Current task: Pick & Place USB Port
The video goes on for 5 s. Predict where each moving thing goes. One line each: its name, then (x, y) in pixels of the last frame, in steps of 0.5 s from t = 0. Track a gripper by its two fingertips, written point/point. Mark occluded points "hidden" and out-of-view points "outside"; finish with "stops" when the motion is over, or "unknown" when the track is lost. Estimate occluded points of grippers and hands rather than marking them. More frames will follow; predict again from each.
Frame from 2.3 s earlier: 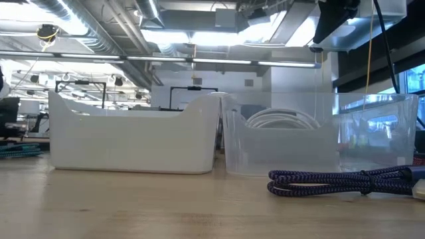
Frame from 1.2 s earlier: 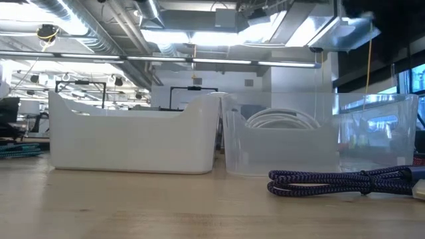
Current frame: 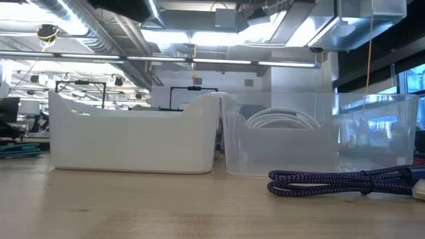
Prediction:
light blue coiled cable: (422, 190) (421, 189) (420, 189) (420, 189) hidden (357, 24) (280, 68) (290, 106) (292, 123) (290, 127) (298, 136)
robot's right gripper: outside outside outside outside outside (345, 44)/(344, 44) (277, 70)/(277, 70) (285, 104)/(285, 103) (288, 123)/(288, 122) (278, 96)/(279, 92) (292, 94)/(292, 92)

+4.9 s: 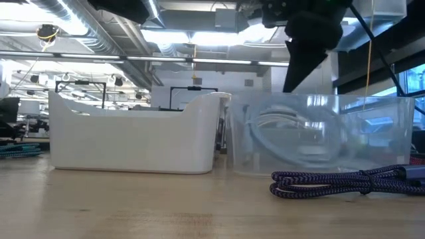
light blue coiled cable: (294, 135) (315, 143) stops
red braided cable: (408, 160) (408, 160) (408, 160) (408, 160) (408, 160) (408, 160) (413, 160) (413, 160) (413, 160) (407, 143) (376, 67)
robot's right gripper: (287, 93)/(288, 91) (345, 77)/(343, 74) outside outside outside outside (412, 95)/(413, 95) outside outside (423, 155)/(423, 154) (375, 68)/(375, 68)

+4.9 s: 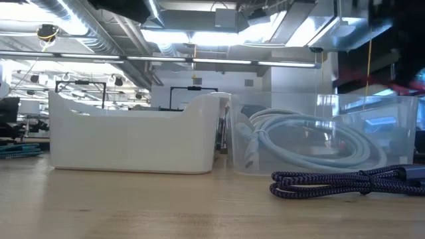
red braided cable: (385, 82) (337, 8) hidden hidden hidden hidden (189, 13) (169, 59) (164, 86) hidden hidden
robot's left gripper: (146, 22)/(149, 17) (198, 23)/(207, 19) outside outside outside outside outside (175, 68)/(175, 68) (164, 104)/(164, 104) (143, 142)/(142, 142) (146, 141)/(140, 143)
robot's right gripper: (396, 90)/(396, 90) outside outside outside outside outside (341, 19)/(339, 26) (345, 26)/(345, 29) stops

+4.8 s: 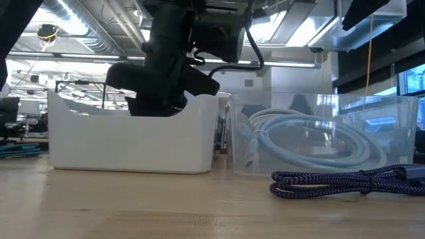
white coiled cable: hidden hidden hidden hidden hidden hidden (20, 35) (101, 31) (184, 28) (240, 12) (256, 4)
robot's left gripper: (145, 148)/(142, 149) (146, 100)/(140, 99) (96, 27)/(85, 15) outside outside outside outside outside (173, 18)/(173, 19) outside outside
robot's right gripper: (345, 26)/(345, 29) (347, 26)/(346, 30) (347, 26)/(346, 30) (341, 24)/(342, 28) (339, 22)/(340, 27) (340, 22)/(340, 27) (340, 23)/(340, 27) (350, 19)/(347, 27) outside outside outside

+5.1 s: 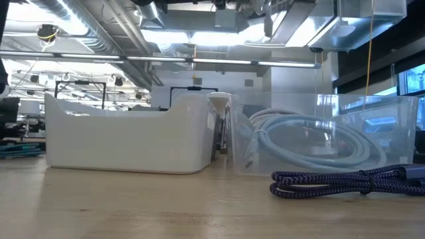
white coiled cable: (258, 3) (257, 3) (256, 2) (249, 3) (248, 3) (258, 25) (269, 52) (279, 78) (280, 104) (283, 111) (284, 112)
robot's left gripper: outside outside outside outside outside outside (229, 27)/(237, 28) (221, 4)/(229, 2) outside outside (179, 51)/(185, 48)
robot's right gripper: outside outside outside outside/(235, 0) (235, 3)/(235, 3) (266, 4)/(266, 4) (290, 31)/(290, 31) (280, 85)/(280, 85) (280, 116)/(280, 116) (278, 103)/(281, 105) (317, 59)/(320, 62)

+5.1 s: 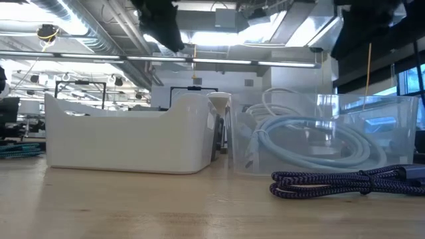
robot's left gripper: (177, 51)/(182, 49) (186, 40)/(192, 35) (186, 41)/(192, 36) (177, 49)/(181, 47) (184, 45)/(189, 41) (187, 43)/(192, 38) (186, 43)/(191, 39) (186, 43)/(191, 39) (212, 18)/(218, 11) outside outside
robot's right gripper: (331, 58)/(335, 61) (297, 67)/(303, 70) (268, 106)/(274, 111) (265, 121)/(272, 124) (267, 138)/(276, 140) (266, 154)/(273, 156) (267, 134)/(267, 134) (270, 75)/(271, 76) (263, 5)/(263, 6) outside outside

